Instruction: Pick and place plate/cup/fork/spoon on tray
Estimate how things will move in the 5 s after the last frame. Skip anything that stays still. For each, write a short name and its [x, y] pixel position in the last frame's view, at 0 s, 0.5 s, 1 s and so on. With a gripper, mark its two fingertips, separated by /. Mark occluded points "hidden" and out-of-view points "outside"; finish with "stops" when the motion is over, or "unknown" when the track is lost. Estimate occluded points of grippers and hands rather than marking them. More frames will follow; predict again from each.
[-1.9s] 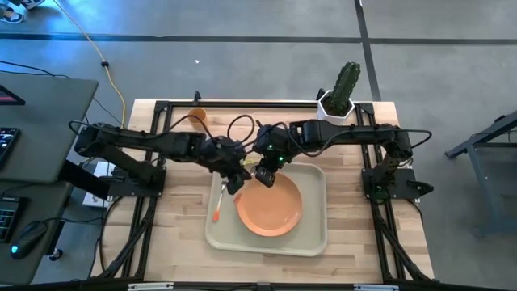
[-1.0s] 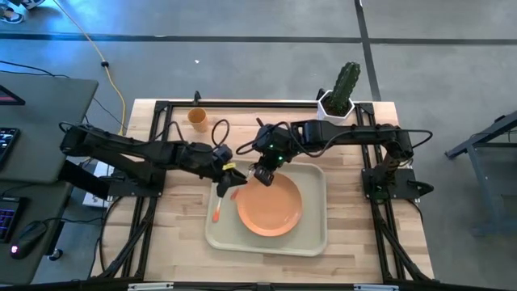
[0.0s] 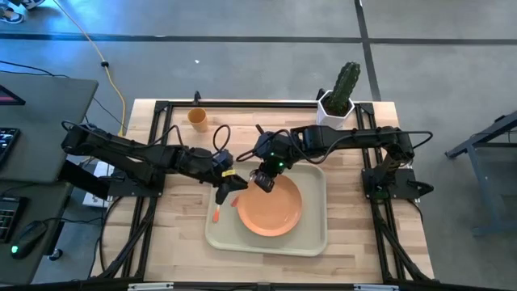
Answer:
spoon with orange handle: [245, 188] [246, 187] [247, 190] [247, 191] [241, 190] [234, 191] [228, 192] [229, 195] [233, 198] stops
robot's left gripper: [248, 183]/[248, 186] [247, 180]/[248, 183] [246, 177]/[247, 180] [251, 181]/[252, 184] [251, 182]/[251, 183] [233, 189]/[233, 189] [229, 186]/[229, 186] [234, 191]/[234, 191] [233, 192]/[236, 192] [229, 182]/[231, 183] [226, 185]/[228, 186]
robot's right gripper: [257, 175]/[257, 175] [255, 174]/[255, 174] [254, 173]/[254, 173] [253, 173]/[253, 173] [252, 172]/[252, 172] [258, 163]/[263, 158] [257, 167]/[263, 160] [257, 168]/[263, 161] [257, 169]/[263, 162] [257, 169]/[263, 162] [263, 175]/[269, 169]

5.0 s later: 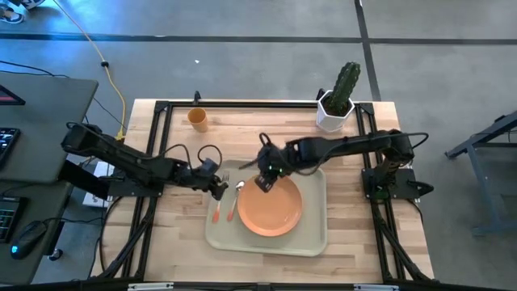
robot's left gripper: [226, 185]/[228, 186] [230, 194]/[232, 197] [236, 197]/[238, 199] [239, 196]/[241, 198] [235, 200]/[239, 204] [229, 206]/[233, 210] [234, 205]/[238, 210] [236, 203]/[240, 207] [238, 204]/[242, 208] [235, 202]/[237, 204] [234, 203]/[234, 203]
robot's right gripper: [263, 175]/[269, 169] [280, 193]/[286, 188] [284, 196]/[291, 191] [284, 190]/[291, 184] [292, 188]/[299, 182] [293, 191]/[301, 186] [293, 192]/[300, 187] [293, 192]/[301, 187] [294, 193]/[301, 187] [295, 196]/[302, 190] [296, 200]/[303, 195]

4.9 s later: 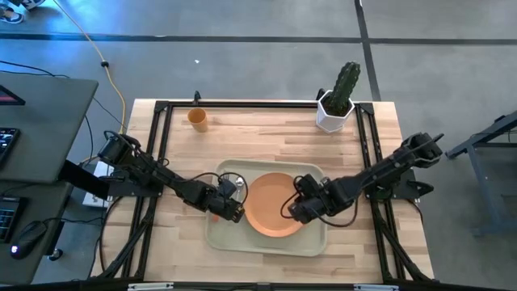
spoon with orange handle: [238, 199] [240, 199] [241, 199] [240, 199] [241, 200] [241, 200] [241, 200] [242, 199] [241, 194] [240, 187] [235, 170]
robot's left gripper: [234, 203]/[234, 203] [238, 204]/[238, 204] [234, 203]/[234, 203] [233, 200]/[233, 200] [232, 197]/[234, 200] [232, 198]/[235, 201] [237, 195]/[239, 199] [237, 199]/[239, 202] [238, 203]/[238, 203] [239, 195]/[239, 195] [235, 190]/[235, 190]
robot's right gripper: [296, 200]/[303, 194] [294, 197]/[302, 192] [295, 198]/[302, 193] [294, 196]/[302, 191] [293, 195]/[301, 190] [292, 193]/[299, 188] [291, 194]/[299, 190] [292, 196]/[299, 192] [291, 195]/[299, 191] [272, 186]/[278, 179] [263, 171]/[266, 161]

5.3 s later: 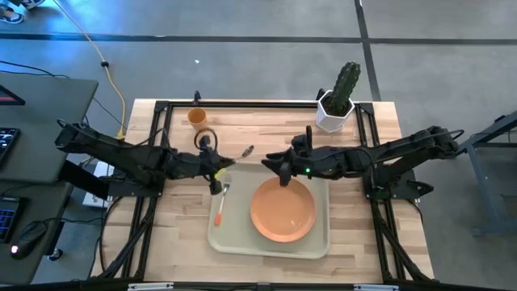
spoon with orange handle: [233, 160] [236, 156] [240, 151] [243, 148] [246, 147] [249, 161] [250, 179] [253, 187] [254, 189] [256, 189] [258, 190]
robot's left gripper: [235, 162]/[235, 162] [234, 144]/[234, 144] [241, 145]/[241, 145] [243, 146]/[243, 146] [243, 141]/[243, 142] [250, 173]/[252, 181] [256, 186]/[255, 193] [255, 192]/[255, 197] [259, 189]/[259, 194] [259, 192]/[259, 193] [260, 189]/[260, 189]
robot's right gripper: [262, 161]/[266, 156] [260, 156]/[265, 155] [260, 151]/[265, 152] [259, 153]/[263, 154] [263, 153]/[263, 153] [275, 156]/[275, 156] [268, 172]/[268, 172] [272, 175]/[272, 175] [268, 177]/[268, 177] [271, 177]/[271, 177] [273, 179]/[273, 179]

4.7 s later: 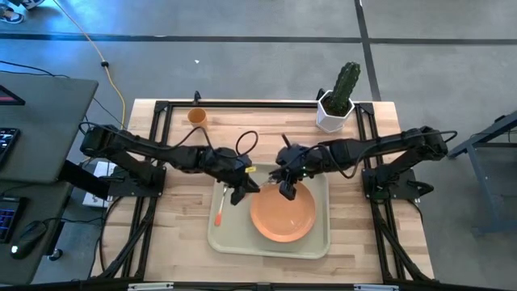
spoon with orange handle: [257, 189] [258, 190] [246, 190] [233, 190] [239, 198] [240, 202] stops
orange cup: [198, 120] [198, 120] [198, 120] [198, 120] [198, 120] [198, 120] [198, 120] [198, 120] [198, 120] [198, 120] [211, 117]
robot's left gripper: [260, 189]/[260, 190] [260, 192]/[260, 192] [249, 190]/[249, 191] [234, 190]/[234, 190] [241, 201]/[241, 201] [240, 202]/[240, 202] [239, 203]/[243, 204] [212, 150]/[216, 153] [188, 116]/[195, 118] [183, 114]/[189, 116] [189, 112]/[190, 112]
robot's right gripper: [273, 177]/[273, 177] [273, 179]/[273, 179] [282, 160]/[286, 156] [287, 164]/[292, 160] [286, 168]/[291, 164] [289, 172]/[294, 168] [289, 171]/[294, 166] [289, 160]/[294, 155] [285, 138]/[291, 136] [287, 132]/[292, 130] [293, 142]/[298, 139]

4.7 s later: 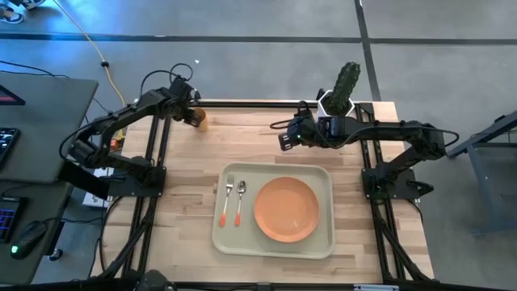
orange cup: [198, 120] [220, 114] [241, 109] [273, 137] [289, 139] [296, 136] [301, 142] [313, 141] hidden [310, 137] [312, 133]
robot's left gripper: [184, 115]/[190, 118] [191, 109]/[192, 109] [224, 96]/[224, 96] [263, 124]/[263, 124] [284, 131]/[284, 131] [290, 126]/[290, 126] [296, 135]/[296, 135] [293, 132]/[293, 132] [282, 120]/[282, 120] [274, 112]/[274, 112] [267, 118]/[267, 118]
robot's right gripper: [288, 134]/[294, 132] [294, 143]/[299, 141] [294, 136]/[300, 133] [300, 138]/[305, 133] [303, 142]/[310, 136] [301, 135]/[310, 124] [303, 132]/[307, 128] [305, 135]/[305, 134] [313, 139]/[314, 137] [315, 147]/[322, 139] [314, 160]/[322, 154]

